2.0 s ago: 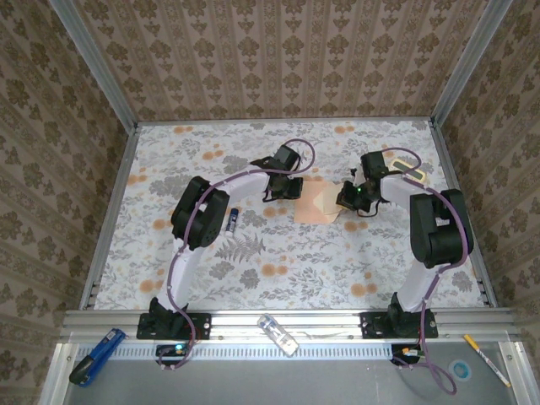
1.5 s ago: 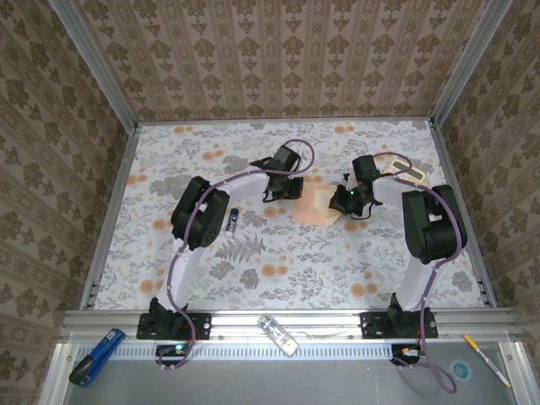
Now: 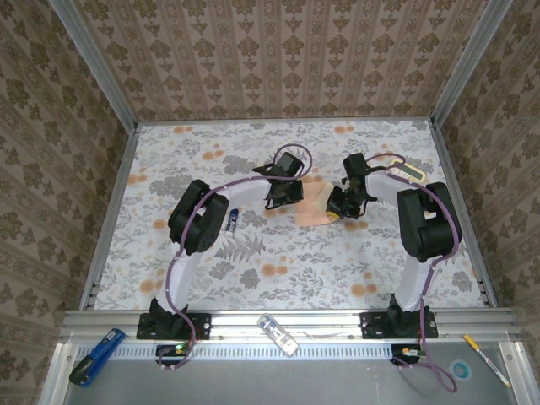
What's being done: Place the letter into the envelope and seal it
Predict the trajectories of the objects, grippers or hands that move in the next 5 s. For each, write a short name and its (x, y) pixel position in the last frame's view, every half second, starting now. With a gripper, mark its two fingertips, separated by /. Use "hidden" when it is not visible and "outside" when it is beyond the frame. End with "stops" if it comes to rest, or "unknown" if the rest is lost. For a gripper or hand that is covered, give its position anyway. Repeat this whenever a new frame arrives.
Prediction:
robot's right gripper: (328, 214)/(329, 214) (330, 214)/(330, 214) (328, 214)/(329, 214) (320, 208)/(321, 209) (315, 206)/(315, 207) (316, 203)/(320, 205) (321, 204)/(327, 206) (319, 206)/(324, 208) (315, 207)/(320, 210) stops

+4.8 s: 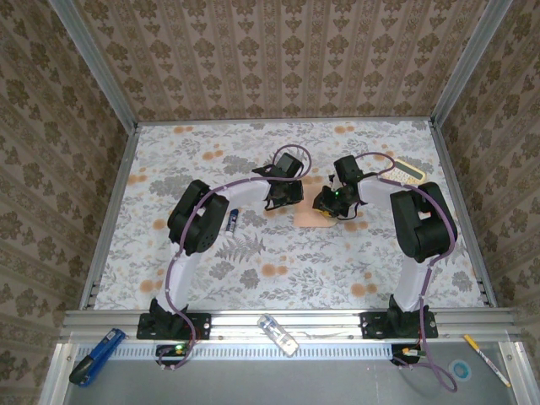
robot's left gripper: (296, 200)/(296, 200) (295, 200)/(296, 200) (295, 200)/(295, 200) (289, 200)/(290, 200) (264, 174)/(291, 174) (223, 172)/(251, 174) (205, 213)/(233, 213) (207, 218)/(233, 218) (214, 227)/(234, 228) (218, 224)/(232, 225) (223, 223)/(231, 224)
robot's right gripper: (314, 208)/(319, 211) (314, 207)/(319, 209) (316, 205)/(321, 207) (325, 194)/(332, 197) (328, 179)/(350, 190) (331, 172)/(353, 181) (295, 185)/(319, 187) (292, 188)/(317, 189) (293, 190)/(319, 191) stops

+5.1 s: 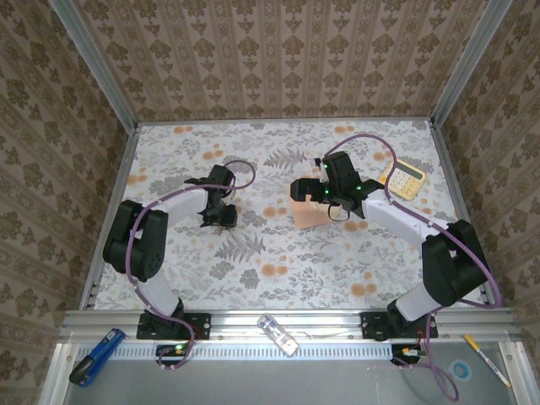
blue and white glue stick: (231, 223) (232, 221) (235, 221) (247, 220) (259, 213) (264, 207) stops
dark blue glue cap: hidden hidden (240, 212) (251, 210) (264, 203) (269, 196) (269, 195) (268, 194) (268, 193) (269, 191) (278, 186)
robot's left gripper: (223, 223)/(231, 224) (226, 222)/(231, 223) (231, 223)/(235, 223) (241, 222)/(245, 223) (257, 215)/(260, 215) (262, 207)/(265, 208) stops
robot's right gripper: (295, 189)/(321, 191) (296, 190)/(323, 191) (302, 190)/(328, 192) (301, 190)/(326, 193) (291, 189)/(307, 194) (273, 189)/(284, 194) (266, 191)/(275, 195) (267, 190)/(272, 193) (267, 190)/(271, 192) (268, 188)/(272, 190) (271, 187)/(275, 189)

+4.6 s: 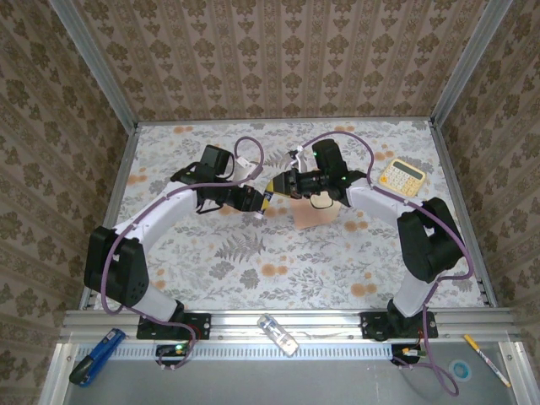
blue and white glue stick: (264, 203) (266, 208) (268, 212) stops
dark blue glue cap: (269, 191) (280, 184) (291, 178) (300, 173) hidden hidden hidden hidden (361, 213) (364, 214) (366, 215)
robot's left gripper: (263, 204)/(265, 205) (265, 204)/(267, 205) (268, 208)/(270, 209) (268, 215)/(270, 215) stops
robot's right gripper: (269, 187)/(273, 189) (272, 187)/(275, 189) (284, 176)/(287, 179) (307, 169)/(312, 171) (353, 210)/(361, 213) (364, 210)/(373, 214) (359, 209)/(368, 213) (356, 203)/(366, 207) (356, 194)/(370, 203) (359, 208)/(370, 215) (362, 209)/(372, 216)

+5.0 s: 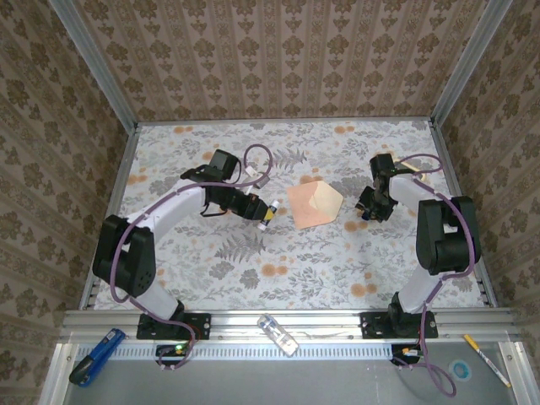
robot's right gripper: (362, 209)/(372, 216) (364, 207)/(373, 213) (363, 206)/(372, 213) (364, 209)/(372, 217) (364, 208)/(372, 218) (363, 209)/(371, 219) (364, 211)/(370, 219) (365, 212)/(370, 218) (361, 208)/(366, 214) (354, 193)/(361, 196) (348, 195)/(354, 197)

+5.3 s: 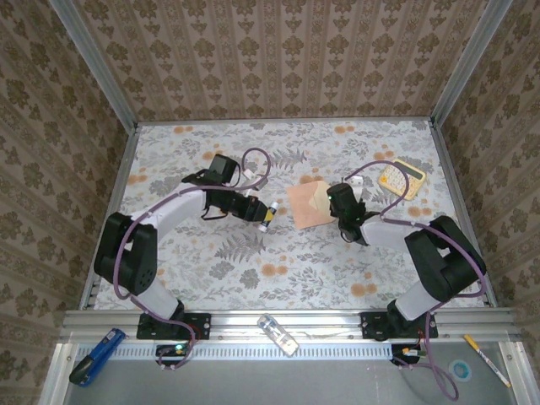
blue and white glue stick: (268, 217) (267, 216) (267, 217) (267, 218) (266, 217) (266, 217) (267, 187) (269, 168) (273, 167) (275, 163) (274, 162)
robot's left gripper: (267, 216)/(269, 217) (266, 216)/(268, 216) (265, 218)/(267, 218) (265, 217)/(267, 218) (265, 217)/(267, 218) (265, 216)/(267, 216) (264, 186)/(267, 186) (269, 170)/(271, 169) (271, 167)/(272, 166) stops
robot's right gripper: (343, 197)/(350, 198) (344, 206)/(351, 207) (346, 212)/(353, 213) (346, 212)/(355, 214) (347, 213)/(358, 215) (343, 188)/(373, 197) (311, 174)/(332, 177) (281, 187)/(294, 185) (276, 185)/(286, 183) (274, 183)/(282, 182) (274, 181)/(279, 181)

